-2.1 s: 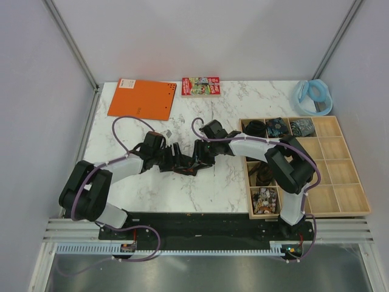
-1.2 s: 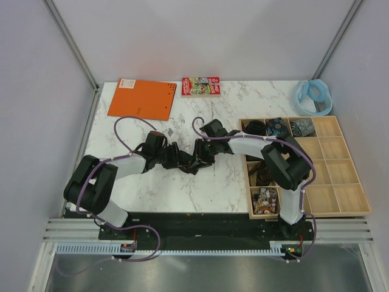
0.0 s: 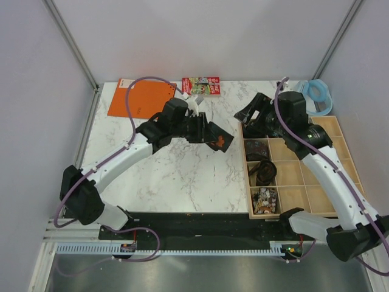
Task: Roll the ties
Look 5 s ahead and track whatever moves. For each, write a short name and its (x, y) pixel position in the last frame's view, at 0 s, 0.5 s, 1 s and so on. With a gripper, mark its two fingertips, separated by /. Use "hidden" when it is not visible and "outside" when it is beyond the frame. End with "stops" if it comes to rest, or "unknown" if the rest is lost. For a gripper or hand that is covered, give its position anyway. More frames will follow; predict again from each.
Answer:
dark rolled tie with orange pattern: (219, 137) (255, 135) (277, 136) (282, 140) (282, 143) (282, 146) (282, 147) stops
robot's left gripper: (212, 139)/(217, 139) (246, 135)/(251, 136) (272, 139)/(277, 139) (277, 141)/(283, 141) (278, 144)/(283, 144) (277, 148)/(283, 148) (278, 148)/(283, 148) (276, 149)/(288, 150) (275, 149)/(290, 151) (271, 143)/(289, 146) (260, 135)/(279, 139)
robot's right gripper: (236, 115)/(250, 122) (280, 114)/(294, 125) (286, 115)/(300, 127) (283, 118)/(297, 130) (280, 120)/(295, 132) (278, 122)/(293, 134) (277, 122)/(292, 133) (277, 122)/(291, 133) (276, 122)/(289, 133) (274, 122)/(288, 133) (269, 120)/(283, 131)

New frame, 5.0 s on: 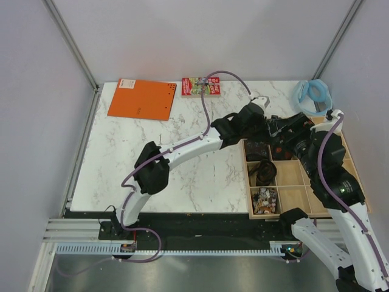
robot's left gripper: (257, 134)/(277, 138) (196, 132)/(215, 133) (127, 144)/(147, 139) (123, 150)/(142, 148) (128, 142)/(145, 142) (128, 139)/(146, 139) stops
robot's right gripper: (268, 119)/(282, 131) (259, 116)/(272, 127) (219, 126)/(234, 132) (198, 149)/(217, 148) (219, 144)/(238, 144) (253, 136)/(274, 142) (253, 136)/(274, 144) (252, 136)/(273, 144) (253, 136)/(274, 144) stops

